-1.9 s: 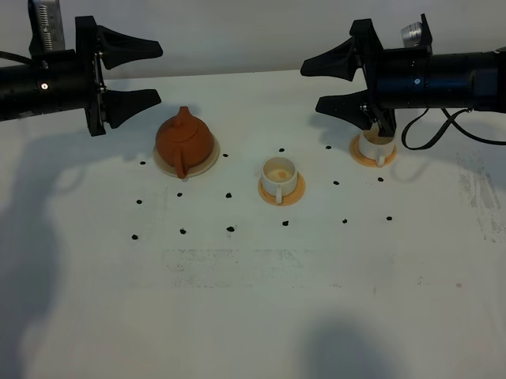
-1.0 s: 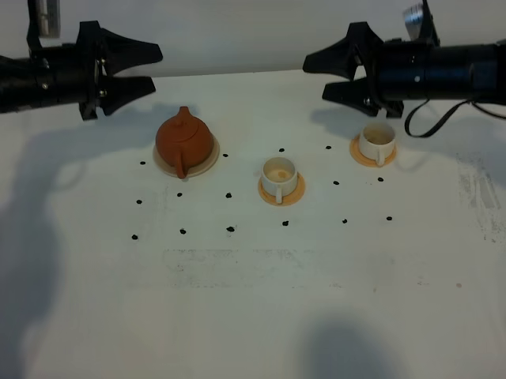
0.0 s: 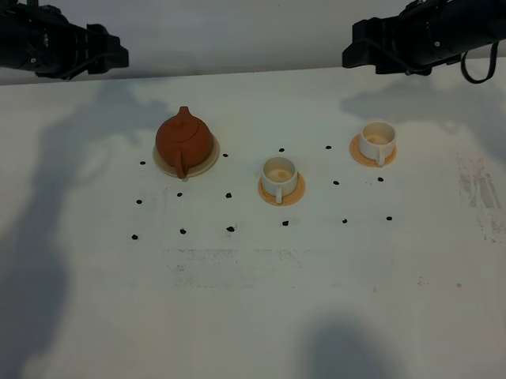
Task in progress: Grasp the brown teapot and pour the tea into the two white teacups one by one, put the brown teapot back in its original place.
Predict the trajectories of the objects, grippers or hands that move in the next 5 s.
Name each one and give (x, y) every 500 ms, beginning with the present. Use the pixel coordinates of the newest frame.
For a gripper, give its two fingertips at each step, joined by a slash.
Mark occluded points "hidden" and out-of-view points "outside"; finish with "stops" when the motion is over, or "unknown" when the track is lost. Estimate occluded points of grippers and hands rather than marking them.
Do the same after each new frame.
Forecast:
left gripper: (127, 58)/(107, 66) (114, 64)/(97, 80) (145, 66)/(124, 81) (139, 70)/(115, 88) (138, 104)/(115, 121) (139, 146)/(117, 162) (141, 161)/(119, 176) (151, 168)/(129, 182) (155, 161)/(134, 175) (161, 159)/(140, 173) (165, 159)/(145, 174)
right gripper: (343, 61)/(376, 69) (373, 34)/(377, 59) (428, 0)/(430, 13) outside outside outside outside outside outside outside outside

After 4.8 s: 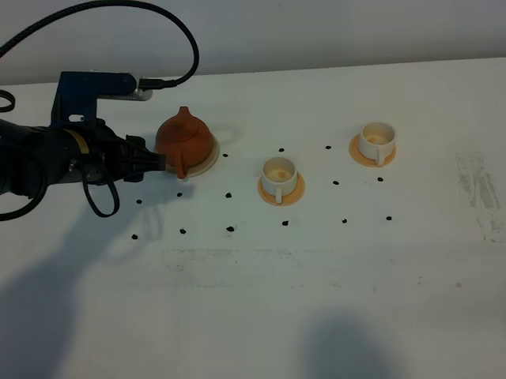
left gripper: (164, 163)/(143, 176) (168, 155)/(148, 170) (173, 146)/(152, 163) (174, 145)/(148, 163) (176, 149)/(147, 165) (183, 156)/(154, 167) (188, 159)/(159, 167) (189, 161)/(161, 168) (191, 162)/(163, 170) (191, 159)/(162, 166) (191, 157)/(162, 162)

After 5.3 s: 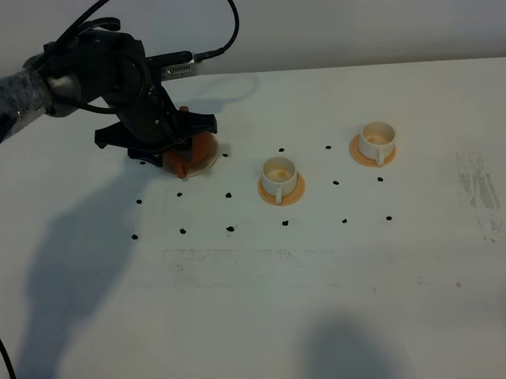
brown teapot: (184, 142) (184, 142) (184, 142) (184, 143) (183, 141) (181, 140) (188, 131) (199, 120) (215, 115) (230, 111) (241, 114)
left gripper: (191, 158)/(161, 163) (190, 159)/(163, 165) (183, 162)/(176, 163) (179, 163)/(172, 163) (173, 158)/(167, 158) (169, 156)/(162, 154) (172, 148)/(166, 146) (180, 139)/(174, 136) (193, 134)/(188, 130) (207, 128)/(202, 124) (217, 130)/(213, 125)

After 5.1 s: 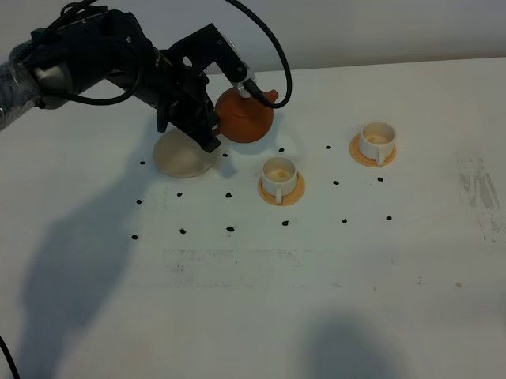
brown teapot: (244, 115) (246, 128) (239, 133) (235, 135) (236, 135) (236, 136) (239, 137) (241, 137) (237, 136) stops
left gripper: (219, 130)/(215, 126) (216, 141)/(213, 135) (207, 141)/(204, 135) (202, 138)/(200, 133) (203, 133)/(202, 128) (204, 129)/(203, 124) (207, 127)/(207, 121) (210, 124)/(209, 118) (208, 121)/(208, 115) (211, 118)/(210, 113) (213, 116)/(212, 110)

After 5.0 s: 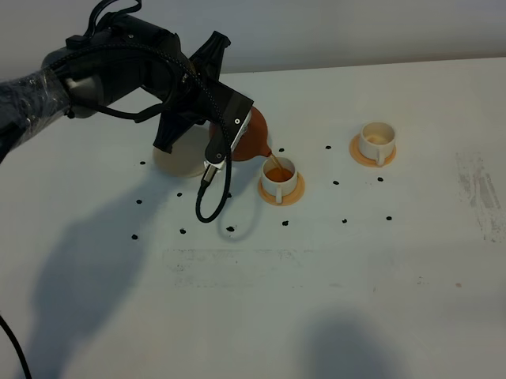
brown teapot: (239, 133) (241, 130) (243, 129) (244, 128) (244, 128) (244, 129) (244, 134) (237, 132) (227, 133) (226, 150) (226, 168)
left gripper: (213, 115)/(212, 110) (215, 112)/(214, 106) (217, 111)/(216, 105) (218, 110)/(217, 104) (218, 109)/(217, 103) (218, 111)/(217, 105) (216, 117)/(216, 111) (207, 119)/(206, 113) (193, 126)/(192, 120) (191, 149)/(189, 144) (193, 172)/(190, 167)

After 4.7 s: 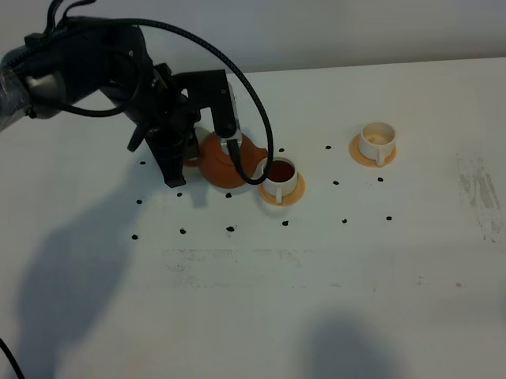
brown teapot: (228, 159) (225, 175) (224, 180) (217, 160) (229, 120) (268, 99) (306, 96) (320, 104) (328, 100) (334, 99) (336, 102)
left gripper: (194, 162)/(191, 156) (193, 181)/(190, 175) (191, 187)/(188, 182) (183, 167)/(180, 161) (194, 125)/(192, 119) (232, 102)/(230, 97) (271, 97)/(269, 91) (286, 101)/(285, 96) (294, 96)/(293, 90) (300, 93)/(299, 87) (304, 94)/(303, 89)

